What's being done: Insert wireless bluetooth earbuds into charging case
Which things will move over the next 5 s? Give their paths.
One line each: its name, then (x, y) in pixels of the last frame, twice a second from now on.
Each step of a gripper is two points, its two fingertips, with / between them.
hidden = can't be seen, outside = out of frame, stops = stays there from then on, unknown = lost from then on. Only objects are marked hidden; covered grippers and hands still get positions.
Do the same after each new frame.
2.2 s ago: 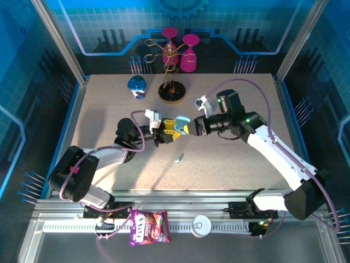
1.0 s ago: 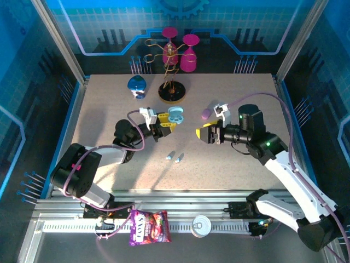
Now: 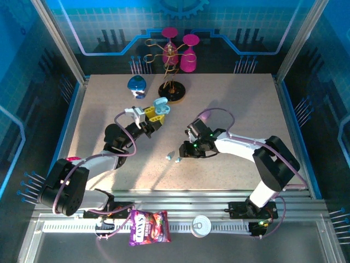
light blue charging case: (161, 107) (161, 108) (161, 109) (161, 109) (161, 110) (171, 114) (177, 117) (182, 120) (187, 122) (187, 123) (177, 116)
light blue earbud: (178, 160) (178, 160) (179, 159) (179, 157) (180, 156) hidden hidden hidden hidden hidden (180, 118)
robot's left gripper: (159, 108)/(163, 113) (159, 109)/(163, 114) (159, 109)/(163, 114) (159, 109)/(163, 114) (159, 110)/(163, 115) (167, 115)/(171, 119) (178, 120)/(181, 125) (186, 124)/(189, 129) (185, 122)/(188, 128) (185, 122)/(188, 128) (175, 116)/(179, 121)
robot's right gripper: (182, 154)/(187, 155) (178, 158)/(183, 159) (176, 158)/(180, 160) (175, 159)/(178, 160) (181, 154)/(183, 155) (204, 140)/(205, 140) (199, 128)/(202, 128) (188, 122)/(190, 122) (187, 123)/(189, 123) (183, 124)/(189, 124) (189, 126)/(201, 125)

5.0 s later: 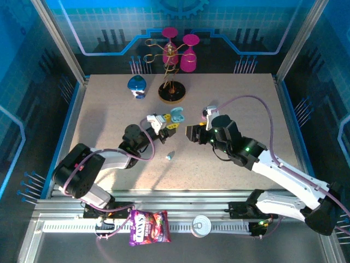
light blue charging case: (177, 116) (168, 110) (163, 112) (164, 112) (165, 113) stops
light blue earbud: (180, 118) (171, 112) (167, 114) (168, 115) (169, 116) stops
light blue earbud: (169, 157) (169, 157) (169, 157) (173, 157) (177, 158) (179, 161) (179, 161) hidden hidden hidden (179, 163)
robot's left gripper: (175, 116)/(178, 121) (165, 110)/(169, 116) (160, 112)/(164, 118) (160, 113)/(165, 119) (161, 114)/(165, 119) stops
robot's right gripper: (189, 126)/(201, 125) (183, 143)/(191, 143) (160, 152)/(167, 150) (168, 156)/(173, 153) (180, 153)/(184, 151) (186, 152)/(191, 150) (176, 155)/(181, 154) (178, 160)/(183, 159) (178, 160)/(182, 159) (179, 160)/(182, 159) (182, 159)/(185, 158)

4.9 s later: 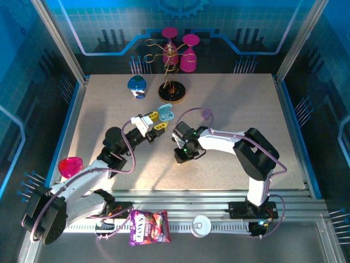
light blue charging case: (166, 113) (172, 116) (176, 120) (178, 124) (179, 125) (179, 125) (179, 125) (180, 126) (181, 130) (182, 128) (182, 124)
light blue earbud: (170, 116) (175, 120) (179, 124) hidden hidden hidden hidden (183, 131) (184, 133) hidden hidden
light blue earbud: (179, 163) hidden hidden hidden hidden hidden hidden (178, 130) (178, 132) hidden hidden
robot's left gripper: (162, 114)/(167, 119) (168, 116)/(172, 121) (173, 122)/(177, 127) (176, 126)/(179, 131) (177, 128)/(180, 133) (177, 127)/(180, 132) (177, 127)/(180, 132) (178, 127)/(181, 132) (179, 130)/(181, 136) (179, 127)/(181, 133) (180, 121)/(183, 127)
robot's right gripper: (180, 160)/(182, 159) (192, 144)/(195, 143) (190, 126)/(192, 125) (187, 125)/(189, 124) (185, 125)/(187, 124) (183, 126)/(186, 125) (181, 126)/(186, 123) (182, 123)/(197, 117) (183, 118)/(198, 117) (185, 127)/(198, 127) (189, 119)/(192, 127)

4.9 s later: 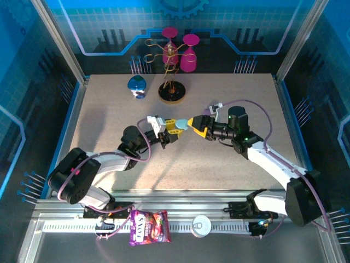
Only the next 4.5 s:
light blue charging case: (182, 124) (183, 122) (184, 122) (193, 126) (198, 136) (202, 138) stops
robot's left gripper: (180, 122)/(183, 128) (181, 119)/(183, 125) (179, 117)/(185, 128) (173, 121)/(183, 139) (171, 131)/(179, 148) (156, 121)/(170, 134) (121, 119)/(141, 123) (113, 123)/(131, 123) stops
robot's right gripper: (189, 122)/(195, 129) (188, 118)/(188, 123) (188, 119)/(188, 122) (199, 125)/(200, 127) (203, 135)/(205, 137) (209, 126)/(222, 132) (229, 125)/(249, 126) (229, 124)/(248, 123) stops

